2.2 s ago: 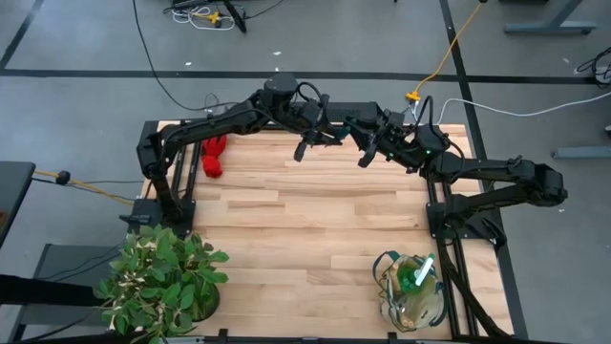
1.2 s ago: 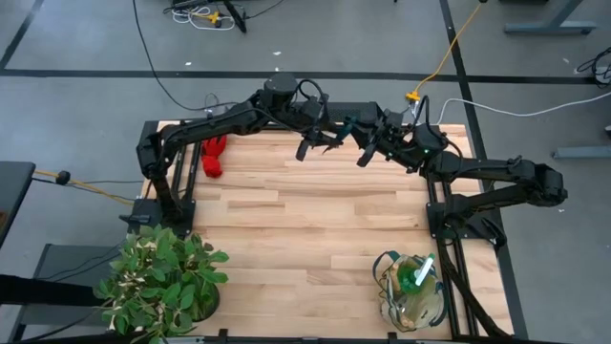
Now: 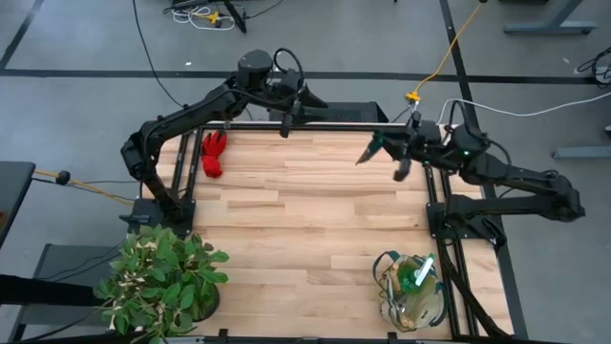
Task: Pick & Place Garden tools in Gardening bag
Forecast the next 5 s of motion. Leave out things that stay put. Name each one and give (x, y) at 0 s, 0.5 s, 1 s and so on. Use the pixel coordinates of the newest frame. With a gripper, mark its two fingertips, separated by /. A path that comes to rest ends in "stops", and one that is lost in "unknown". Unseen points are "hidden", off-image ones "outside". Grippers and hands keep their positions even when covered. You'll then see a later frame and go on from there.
teal and black pruning shears: (372, 146) (383, 184) (382, 190) (383, 201) (387, 221) (394, 245) (409, 273) (417, 290) (414, 300) (410, 307) (406, 309)
robot's left gripper: (327, 107)/(325, 118) (327, 106)/(325, 117) (329, 106)/(329, 115) (325, 124)/(325, 129) (318, 137)/(318, 137) (323, 142)/(323, 143) (329, 161)/(329, 161) (331, 172)/(331, 172) stops
robot's right gripper: (372, 134)/(373, 131) (379, 171)/(378, 168) (379, 180)/(378, 177) (378, 187)/(377, 184) (384, 220)/(382, 218) (388, 240)/(387, 238) (409, 278)/(407, 276) (417, 297)/(415, 296) (417, 302)/(415, 300) (414, 319)/(412, 318) (410, 323)/(408, 321)

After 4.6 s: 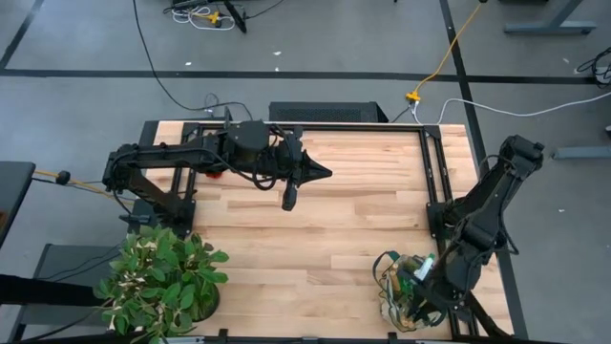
robot's left gripper: (331, 174)/(331, 174) (331, 177)/(331, 177) (331, 185)/(331, 185) (331, 187)/(331, 188) (331, 187)/(331, 187) (331, 185)/(331, 186) (331, 182)/(331, 183) (331, 179)/(331, 180) (331, 172)/(331, 173) (331, 166)/(331, 167) (330, 158)/(330, 160)
robot's right gripper: (413, 321)/(411, 319) (409, 322)/(407, 321) (407, 318)/(405, 316) (408, 318)/(401, 311) (408, 320)/(397, 309) (398, 295)/(389, 282) (394, 281)/(383, 262) (397, 253)/(389, 235) (395, 224)/(392, 212) (388, 206)/(387, 202) (387, 186)/(387, 185)

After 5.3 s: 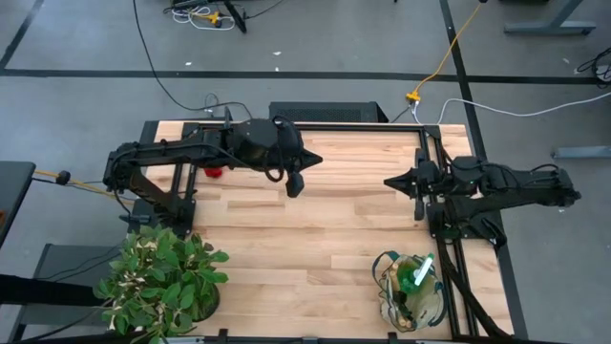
robot's left gripper: (322, 159)/(322, 160) (313, 158)/(313, 158) (299, 159)/(300, 159) (267, 154)/(267, 154) (246, 145)/(247, 146) (228, 137)/(229, 138) (220, 139)/(227, 141) (216, 144)/(233, 149) stops
robot's right gripper: (384, 183)/(384, 183) (382, 182)/(382, 182) (382, 182)/(382, 182) (384, 168)/(384, 168) stops

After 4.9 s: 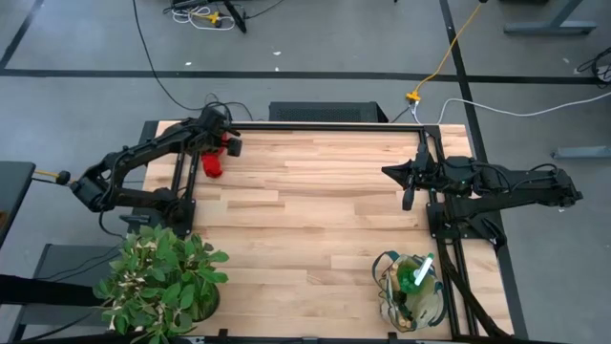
robot's left gripper: (217, 143)/(235, 147) (218, 145)/(237, 149) (208, 133)/(229, 139) (204, 139)/(225, 145) (203, 139)/(224, 144) (202, 139)/(224, 144) (204, 141)/(226, 145) (207, 143)/(226, 147) (209, 145)/(223, 148) (212, 145)/(220, 147) (214, 146)/(219, 147)

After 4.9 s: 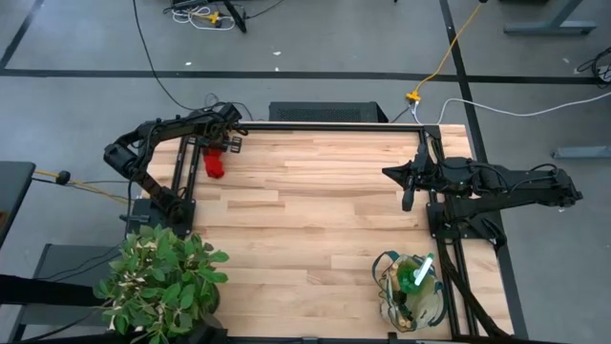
red and black gardening gloves: (214, 154) (216, 155) (217, 156) (225, 153) (237, 147) (256, 138) (280, 131) (292, 133) (301, 135) (305, 146) (308, 158)
robot's left gripper: (213, 146)/(219, 147) (217, 148)/(219, 148) (221, 152)/(222, 152) (223, 149)/(224, 149) (236, 140)/(237, 140) (254, 133)/(255, 133) (276, 123)/(277, 123) (288, 127)/(289, 128) (297, 126)/(297, 127) (302, 139)/(302, 140) (304, 152)/(304, 153)
robot's right gripper: (382, 170)/(382, 170) (382, 171)/(382, 170) (382, 171)/(382, 170) (382, 170)/(382, 170) (382, 168)/(382, 167) (382, 167)/(382, 167) (381, 165)/(382, 165) (381, 164)/(382, 163) (381, 163)/(383, 159) (380, 161)/(385, 149) (365, 161)/(371, 143)

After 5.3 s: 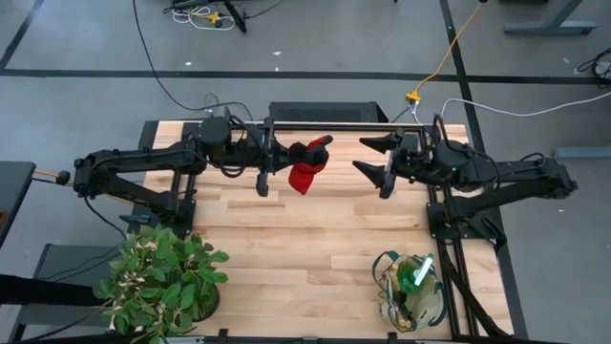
robot's right gripper: (354, 162)/(361, 140) (339, 170)/(343, 143) (331, 169)/(334, 143) (330, 165)/(333, 141) (330, 161)/(334, 139) (329, 167)/(332, 145) (321, 177)/(324, 154) (317, 175)/(319, 151) (318, 164)/(321, 141) (312, 163)/(316, 141) (312, 162)/(316, 139)

